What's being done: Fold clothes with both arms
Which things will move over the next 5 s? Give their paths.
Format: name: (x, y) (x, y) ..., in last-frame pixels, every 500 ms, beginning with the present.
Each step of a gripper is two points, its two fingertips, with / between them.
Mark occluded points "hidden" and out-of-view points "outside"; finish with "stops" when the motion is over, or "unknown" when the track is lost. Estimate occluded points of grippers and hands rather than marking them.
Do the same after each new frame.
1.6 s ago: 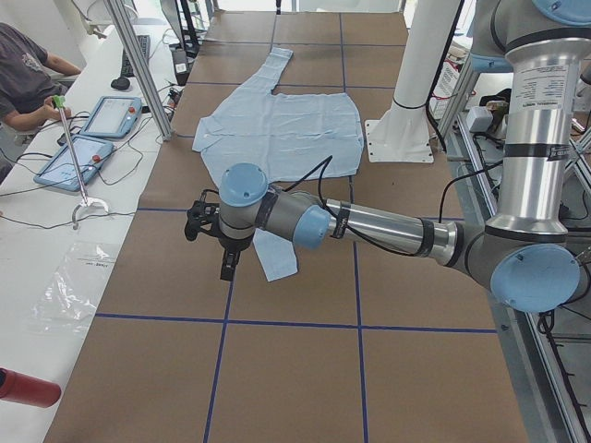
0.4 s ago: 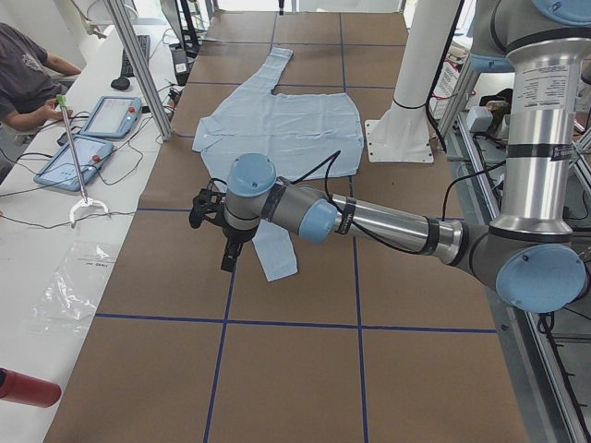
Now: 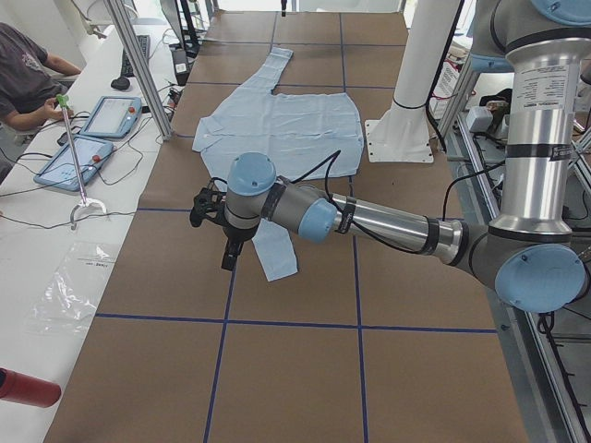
robot's left gripper: (229, 265)/(240, 235) (231, 262)/(242, 233) (233, 262)/(244, 233) (233, 261)/(244, 232) (233, 260)/(244, 231) (232, 259)/(244, 230) (232, 259)/(244, 230) (232, 258)/(244, 229) (232, 257)/(244, 228) stops
robot's right gripper: (285, 17)/(285, 10) (286, 21)/(286, 14) (286, 31)/(285, 23) (280, 38)/(279, 31) (276, 47)/(278, 40) (275, 51)/(278, 44) (276, 52)/(279, 46) (276, 53)/(279, 47) (276, 52)/(277, 50) (273, 50)/(273, 50) (267, 53)/(267, 53)

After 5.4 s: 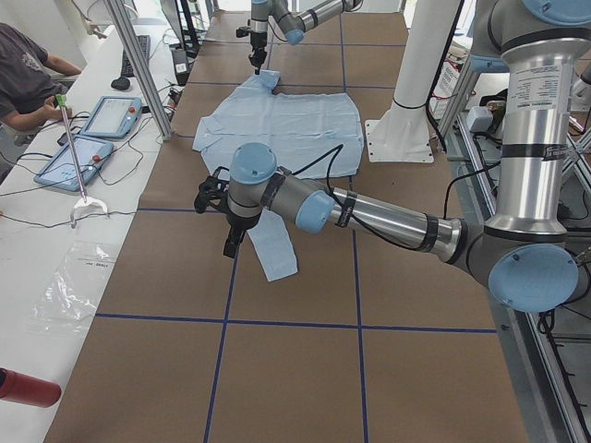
robot's left gripper: (232, 252)/(244, 224) (232, 253)/(245, 224) (232, 252)/(245, 223) (233, 252)/(245, 224) (237, 253)/(250, 226) (245, 263)/(253, 237) (254, 271)/(259, 246) (267, 276)/(270, 254) (270, 281)/(273, 260) (272, 281)/(275, 262) (273, 270)/(273, 266)
robot's right gripper: (258, 74)/(258, 74) (243, 106)/(243, 106) (239, 125)/(239, 125) (239, 133)/(241, 132) (237, 136)/(248, 133) (245, 122)/(259, 119) (260, 101)/(273, 99) stops

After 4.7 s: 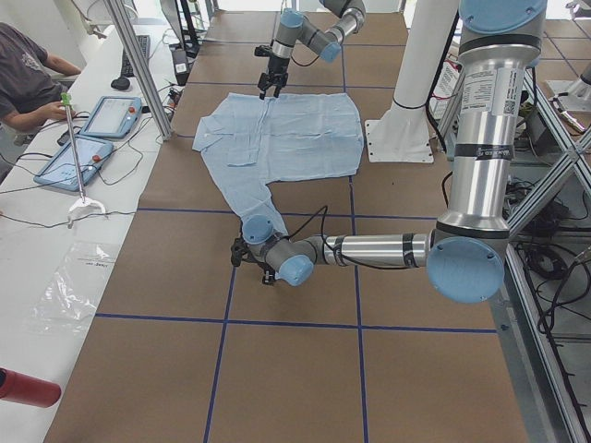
light blue shirt: (274, 153) (274, 151) (274, 147) (275, 143) (277, 139) stops
robot's left gripper: (273, 279)/(275, 265) (270, 258)/(270, 257) (258, 204)/(258, 204) (260, 137)/(260, 137) (254, 104)/(253, 103) (257, 95)/(256, 94) (270, 88)/(265, 72) (287, 99)/(283, 76) stops
robot's right gripper: (262, 100)/(275, 98) (262, 100)/(275, 98) (262, 93)/(274, 90) (260, 82)/(270, 77) (259, 71)/(267, 64) (263, 69)/(270, 62) (275, 72)/(283, 67) (304, 84)/(313, 80) (325, 96)/(335, 91) (335, 99)/(345, 93) (340, 98)/(346, 95)

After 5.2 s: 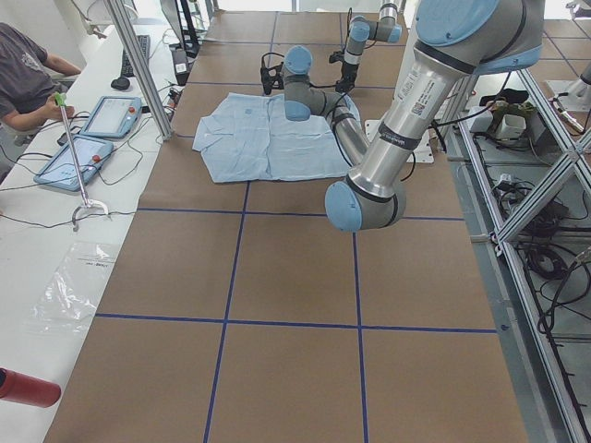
light blue shirt: (279, 138) (279, 138) (280, 137) (281, 137) (281, 137) (281, 137) (281, 136) (281, 132) (281, 129) (274, 129) (266, 131)
robot's left gripper: (288, 103)/(284, 80) (302, 114)/(297, 92) (345, 160)/(338, 142) (360, 180)/(353, 165) (360, 180)/(355, 167) (358, 176)/(356, 171) (357, 168)/(357, 168) (358, 162)/(358, 162) (365, 132)/(365, 132) (334, 113)/(334, 112) (285, 124)/(285, 124)
robot's right gripper: (343, 96)/(345, 95) (348, 93)/(349, 93) (353, 91)/(353, 91) (354, 91)/(354, 91) (354, 91)/(354, 91) (354, 91)/(354, 91) (354, 91)/(354, 91) (354, 90)/(354, 90) (355, 72)/(355, 72) (322, 55)/(322, 55) (287, 61)/(287, 61)

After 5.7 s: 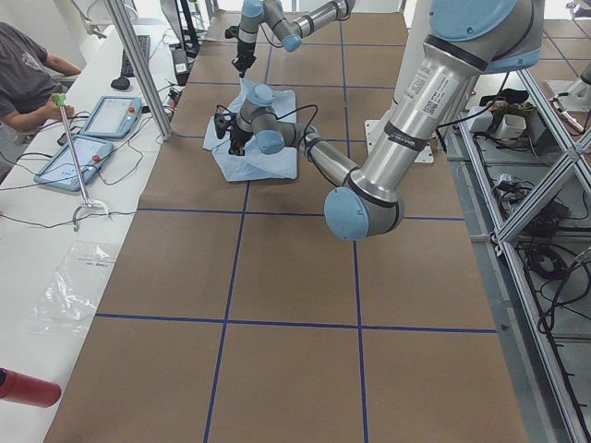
light blue shirt: (255, 136) (253, 136) (252, 137) (252, 137) (252, 137) (252, 137) (255, 135) (257, 134) (260, 133) (291, 124) (308, 121)
robot's left gripper: (232, 153)/(232, 152) (217, 172)/(217, 172) (214, 178)/(214, 176) (215, 181)/(214, 167) (216, 178)/(216, 164) (217, 178)/(217, 163) (218, 179)/(217, 165) (218, 179)/(217, 165) (218, 179)/(218, 165) (229, 174)/(229, 159) (254, 173)/(253, 156)
robot's right gripper: (243, 77)/(243, 77) (232, 89)/(232, 89) (229, 92)/(230, 92) (228, 87)/(236, 84) (259, 88)/(272, 84) (274, 94)/(286, 89) (279, 97)/(287, 94) (290, 95)/(290, 95) (305, 89)/(305, 89) (350, 91)/(350, 91) (378, 96)/(380, 93)

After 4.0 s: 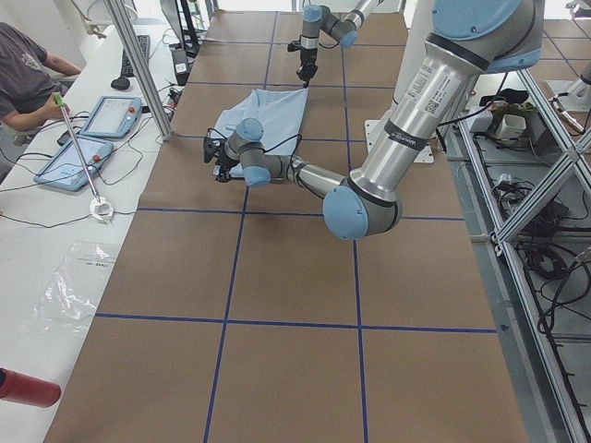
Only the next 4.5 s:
light blue shirt: (260, 133) (292, 124) (308, 121) (311, 122) (311, 122) (306, 124) (293, 130) (281, 135) (275, 138) (275, 139)
robot's left gripper: (218, 179)/(218, 165) (229, 173)/(229, 159) (255, 173)/(253, 156) (289, 168)/(285, 151) (303, 169)/(297, 153) (303, 168)/(298, 156) (288, 161)/(288, 161) (233, 158)/(233, 158) (214, 151)/(213, 145) (236, 155)/(234, 133)
robot's right gripper: (306, 89)/(306, 89) (351, 91)/(351, 91) (377, 96)/(380, 93) (353, 91)/(363, 83) (341, 85)/(352, 80) (340, 85)/(351, 79) (340, 85)/(351, 79) (339, 85)/(350, 80) (331, 89)/(342, 84) (327, 99)/(333, 93)

